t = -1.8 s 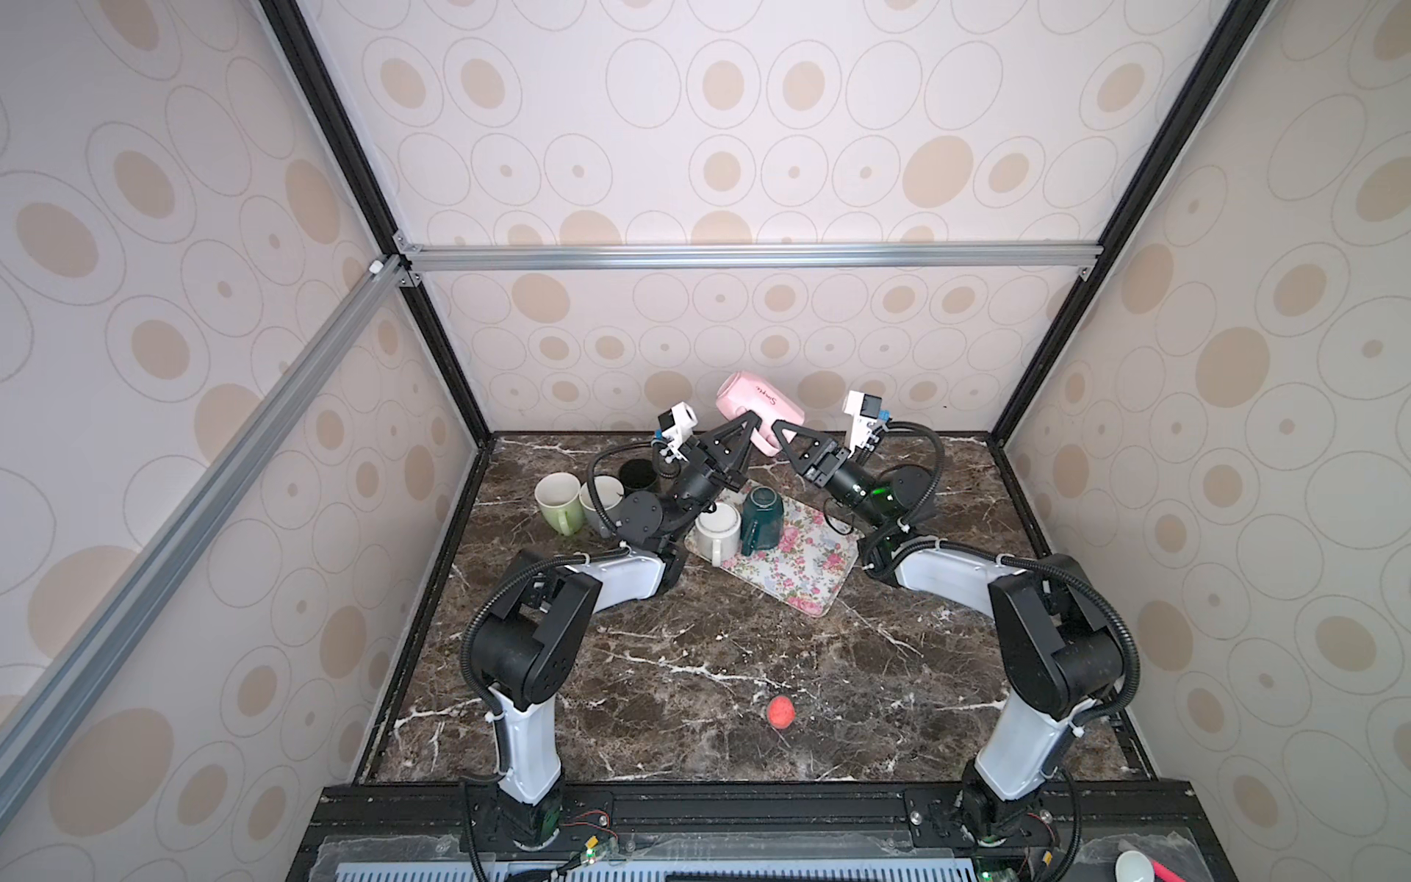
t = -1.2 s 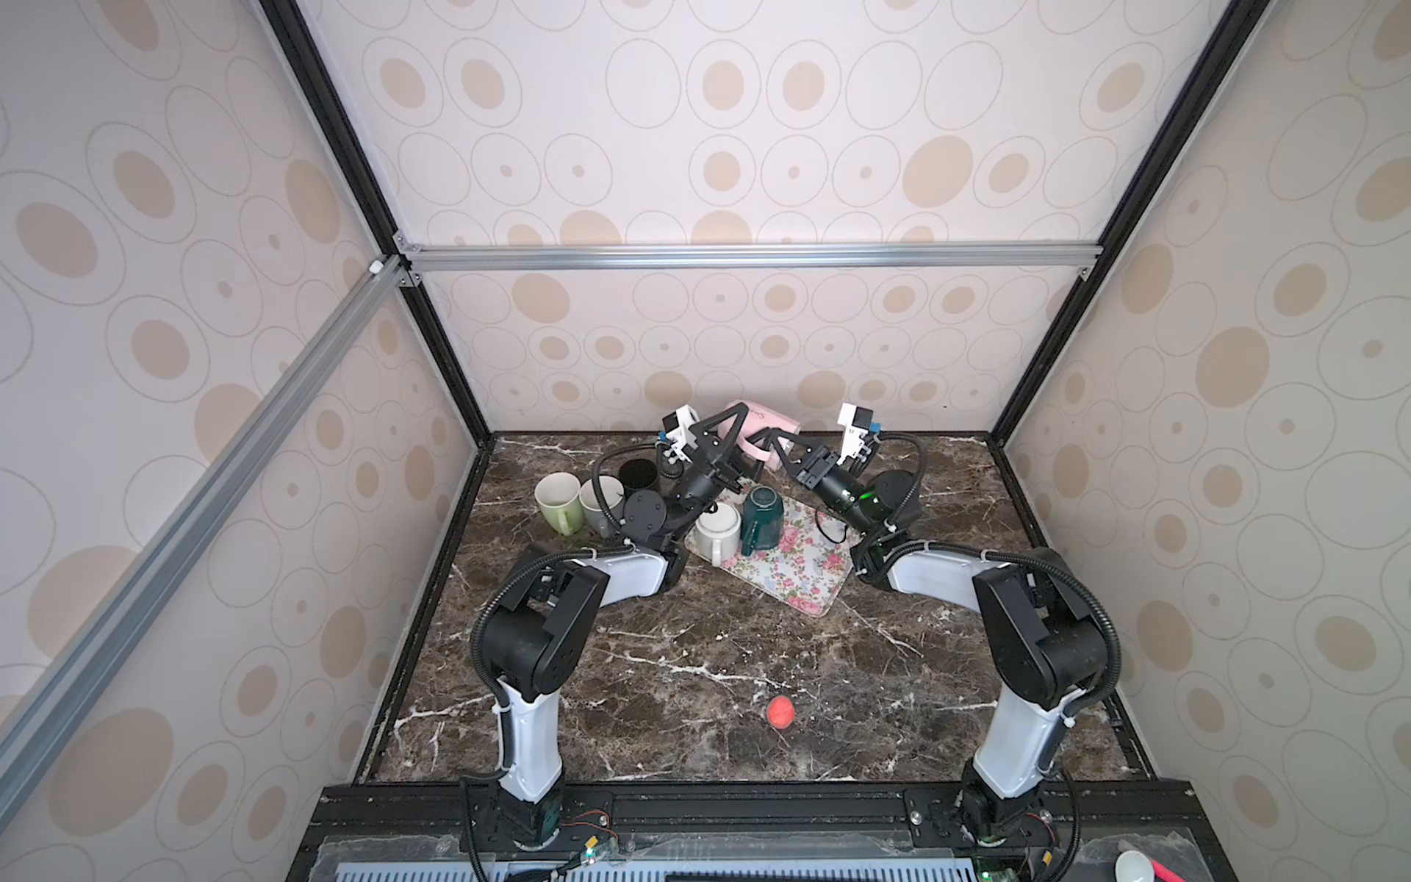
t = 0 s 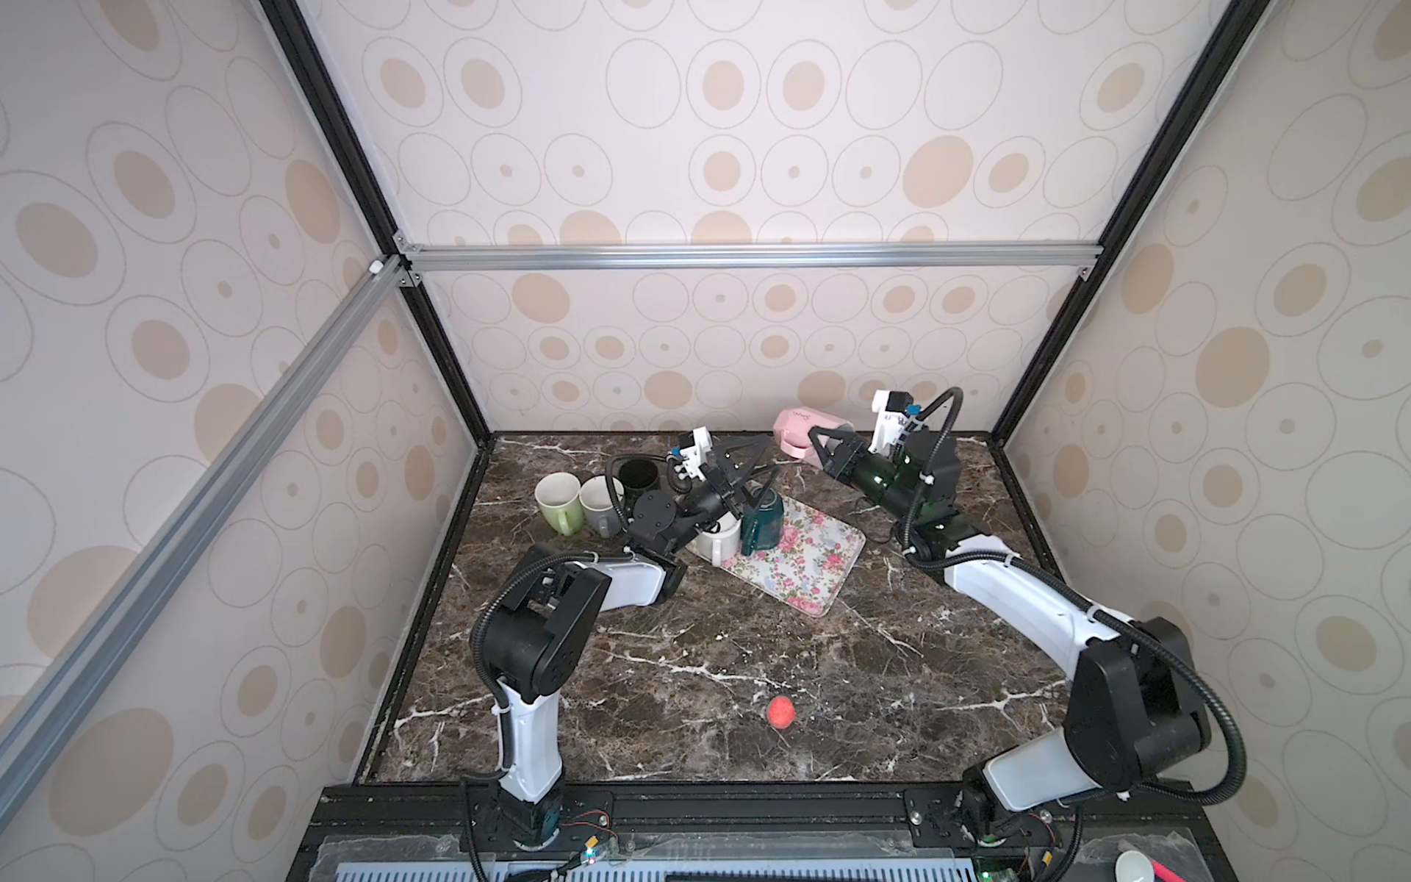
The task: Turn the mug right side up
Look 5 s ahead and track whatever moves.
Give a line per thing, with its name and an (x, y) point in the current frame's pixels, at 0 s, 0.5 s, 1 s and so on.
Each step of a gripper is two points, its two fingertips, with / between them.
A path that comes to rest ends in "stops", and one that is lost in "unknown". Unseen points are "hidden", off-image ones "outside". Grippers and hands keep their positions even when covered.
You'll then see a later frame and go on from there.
pink mug: (809, 437) (886, 484) (930, 499) (951, 493) (966, 501) (970, 501) (965, 500) (960, 498) stops
robot's left gripper: (775, 465)/(765, 439) (754, 482)/(775, 463) (705, 457)/(751, 450) (684, 451)/(735, 449) (703, 452)/(752, 454) (707, 456)/(754, 458) (707, 460)/(754, 461) (710, 461)/(756, 462) stops
robot's right gripper: (813, 430)/(815, 430) (868, 478)/(871, 479) (910, 485)/(914, 485) (937, 475)/(940, 476) (954, 483)/(957, 483) (956, 483)/(959, 484) (952, 482)/(955, 483) (929, 478)/(959, 487) (925, 464)/(963, 476) stops

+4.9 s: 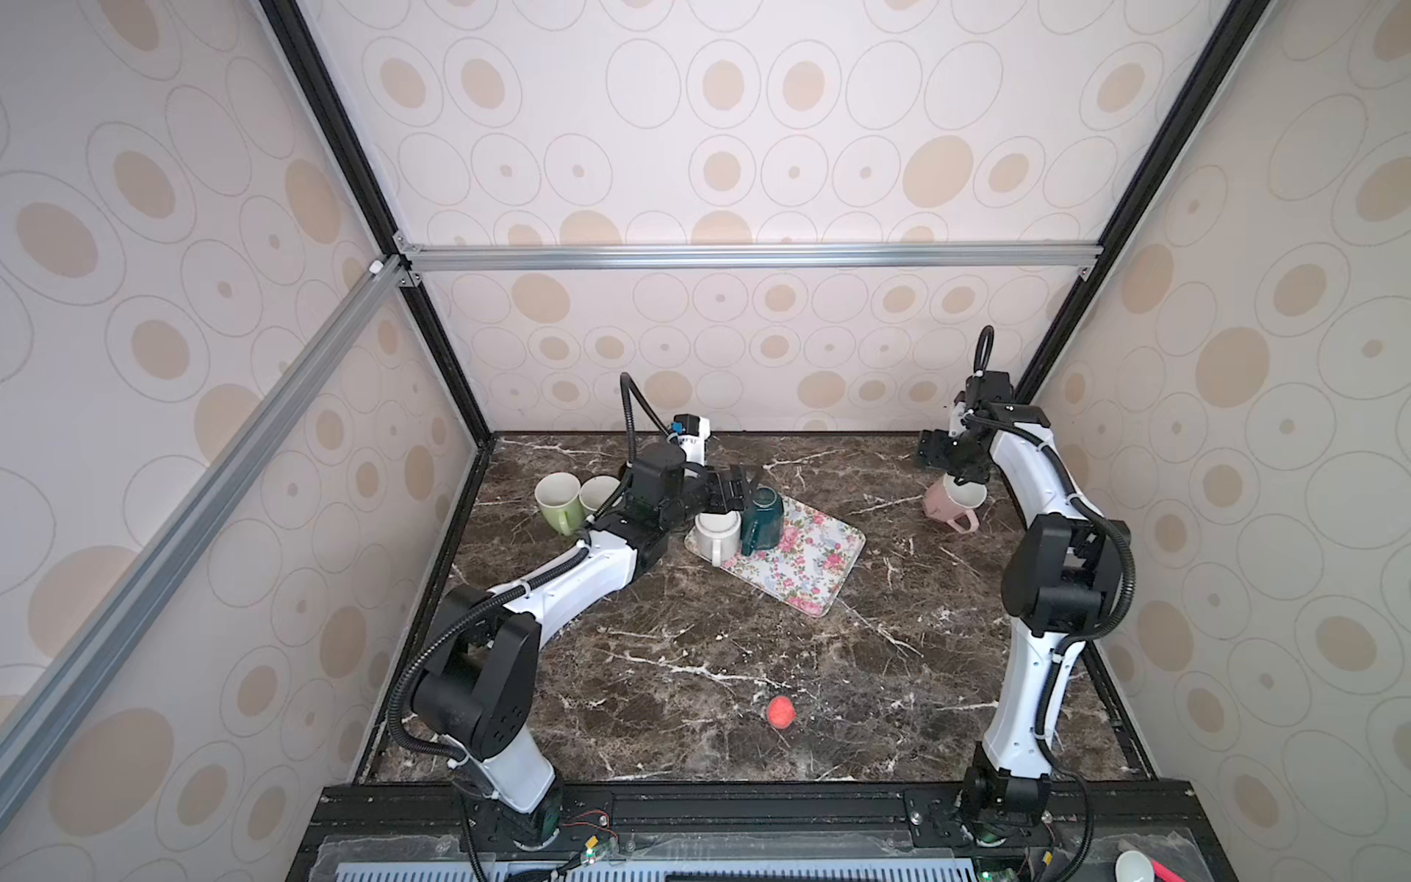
robot's left gripper: (714, 469)/(759, 470) (714, 470)/(759, 470) (714, 472)/(760, 471) (710, 484)/(759, 486) (750, 497)/(794, 508) (737, 515)/(779, 529) (739, 516)/(776, 530) (747, 521)/(772, 531) stops
robot's right gripper: (918, 457)/(959, 468) (908, 465)/(948, 475) (904, 454)/(946, 463) (872, 492)/(915, 500) (855, 557)/(894, 565) (847, 597)/(878, 603) (845, 593)/(869, 601) (849, 596)/(875, 603) stops

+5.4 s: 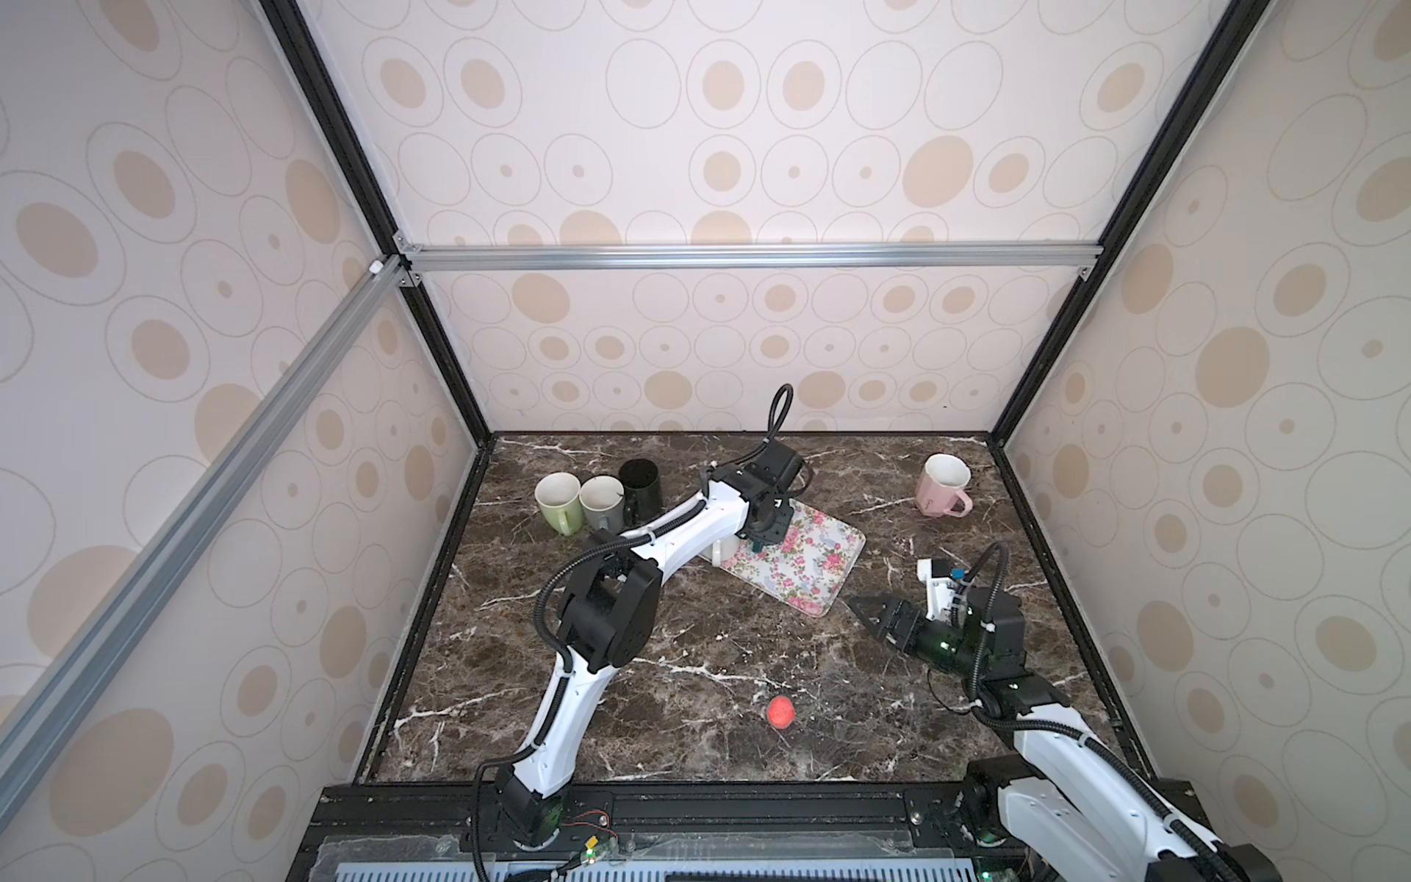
dark teal mug: (761, 520) (761, 520) (761, 520) (761, 520) (770, 520) (779, 520) (786, 520) (796, 516) (809, 514) (827, 509) (840, 494)
robot's left gripper: (758, 522)/(773, 528) (756, 524)/(769, 529) (755, 525)/(766, 530) (756, 525)/(763, 529) (760, 526)/(768, 529) (763, 528)/(771, 531) (763, 532)/(770, 534) (766, 539)/(774, 541) (787, 530)/(795, 530) (807, 530)/(813, 530) (824, 518)/(829, 516)
robot's right gripper: (851, 603)/(877, 613) (853, 604)/(879, 614) (853, 606)/(879, 617) (851, 608)/(878, 621) (851, 609)/(878, 622) (852, 612)/(881, 625) (849, 606)/(876, 620) (844, 585)/(867, 601) (844, 579)/(866, 596) (842, 552)/(857, 568) (839, 536)/(846, 544)

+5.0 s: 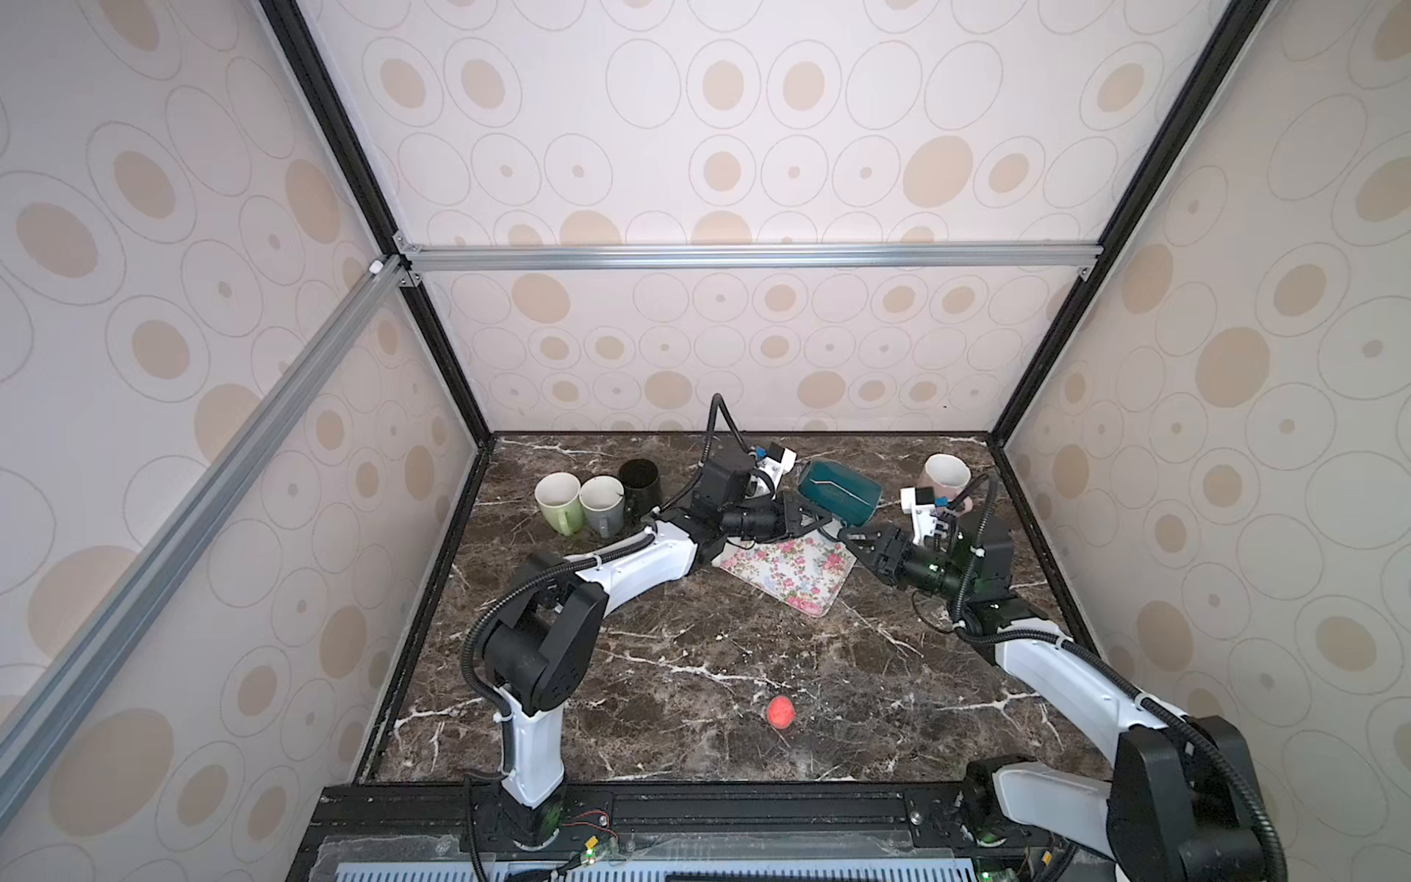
robot's left gripper: (824, 518)/(829, 516) (831, 511)/(836, 509) (833, 512)/(837, 510) (834, 514)/(838, 511) (832, 515)/(836, 512) (832, 515)/(836, 512) (831, 515)/(836, 513) (812, 529)/(837, 511) (805, 528)/(831, 511) (797, 519)/(823, 504) (777, 516)/(805, 503)

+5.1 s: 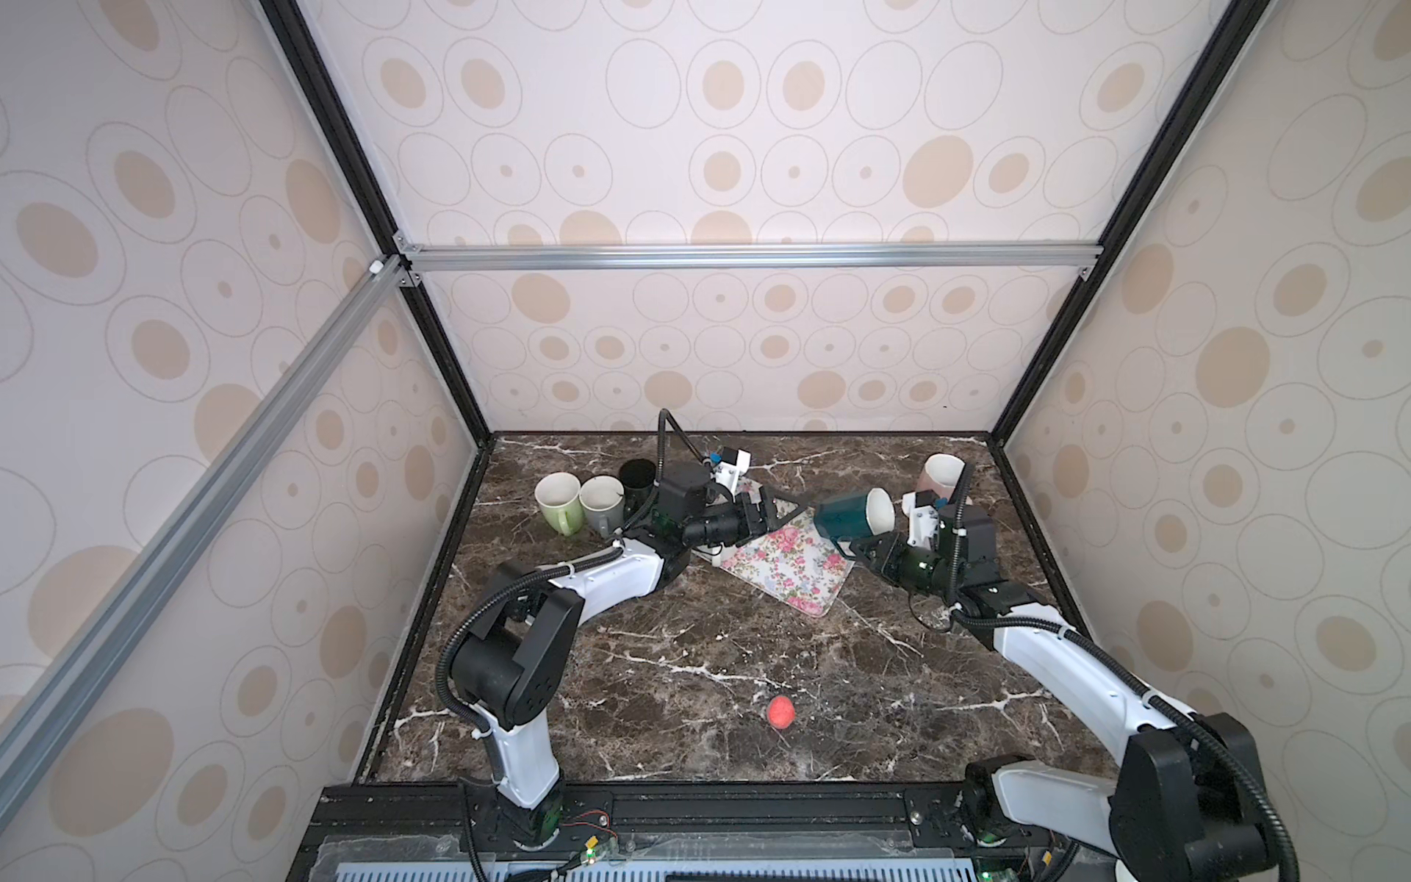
dark teal mug: (855, 518) (878, 518) (899, 509) (911, 502) (909, 492) (903, 486) (899, 478) stops
robot's left gripper: (776, 518)/(803, 505) (764, 513)/(795, 503) (747, 522)/(783, 515) (701, 523)/(746, 520) (665, 532)/(714, 529) (663, 532)/(713, 529) (659, 543)/(711, 540) (660, 543)/(712, 540) (679, 543)/(729, 543) (692, 544)/(735, 546) (700, 545)/(727, 548)
robot's right gripper: (852, 543)/(856, 545) (875, 545)/(880, 547) (898, 534)/(905, 536) (916, 530)/(923, 532) (911, 511)/(918, 512) (905, 503)/(912, 503) (899, 491)/(906, 492) (886, 484)/(916, 488) (890, 467)/(930, 472) (872, 543)/(913, 549) (886, 544)/(935, 557)

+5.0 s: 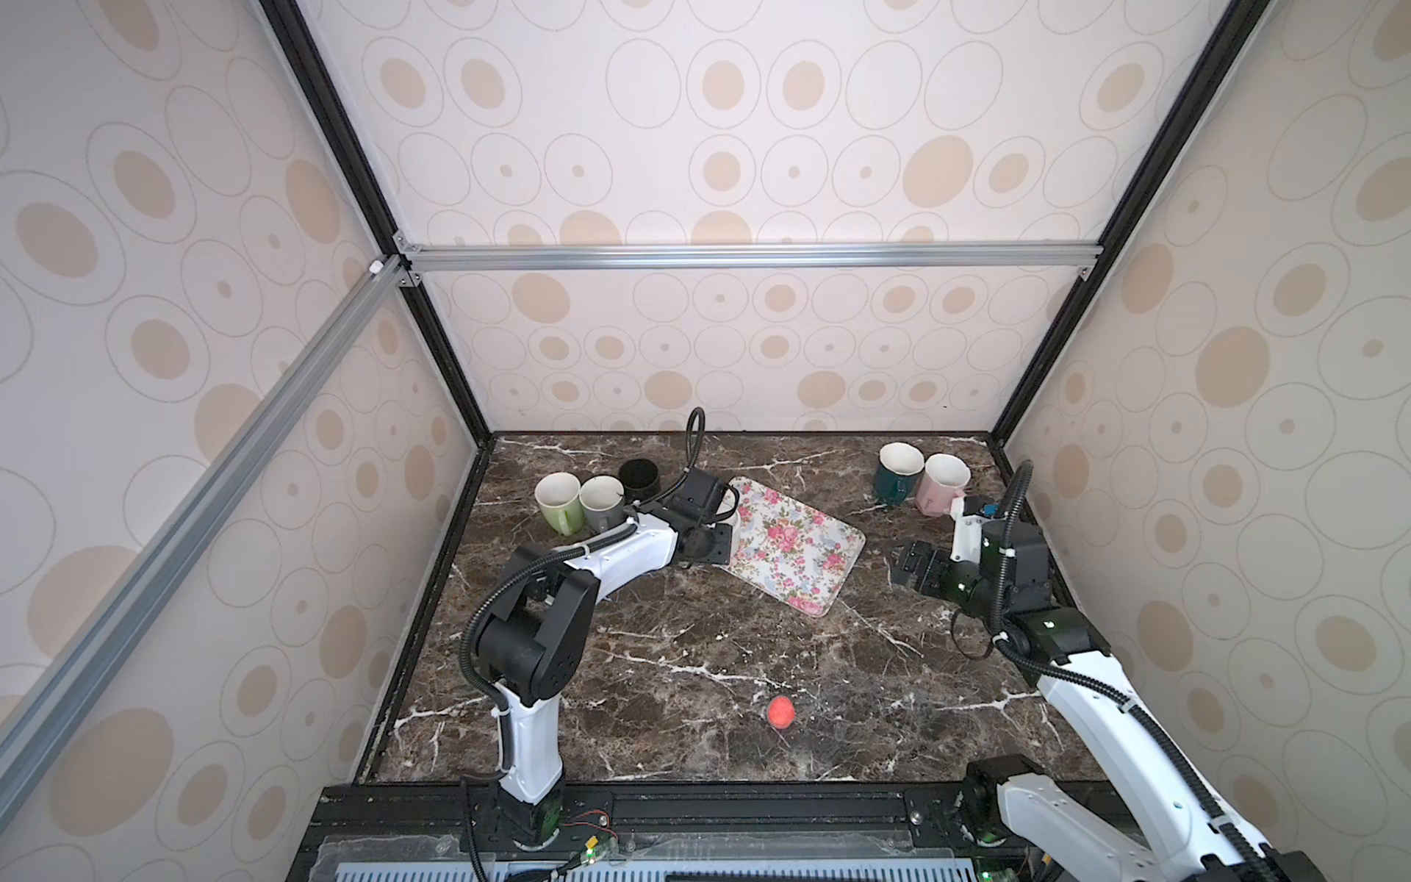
white mug: (714, 531) hidden hidden hidden (741, 520) (769, 487) (785, 463) (795, 459) (812, 468) (825, 470) (831, 470)
robot's left gripper: (700, 545)/(727, 548) (702, 545)/(724, 547) (708, 544)/(717, 545) (711, 544)/(720, 545) (729, 539)/(738, 540) (761, 513)/(768, 511) (781, 492)/(786, 490) (790, 485)/(794, 482) (810, 500)/(815, 497) (821, 502)/(825, 499) (826, 504)/(829, 502)
robot's right gripper: (886, 544)/(935, 557) (891, 553)/(941, 569) (890, 555)/(938, 572) (879, 554)/(923, 571) (856, 557)/(890, 576) (852, 542)/(869, 556) (840, 524)/(849, 536) (827, 518)/(833, 528) (821, 513)/(826, 522) stops

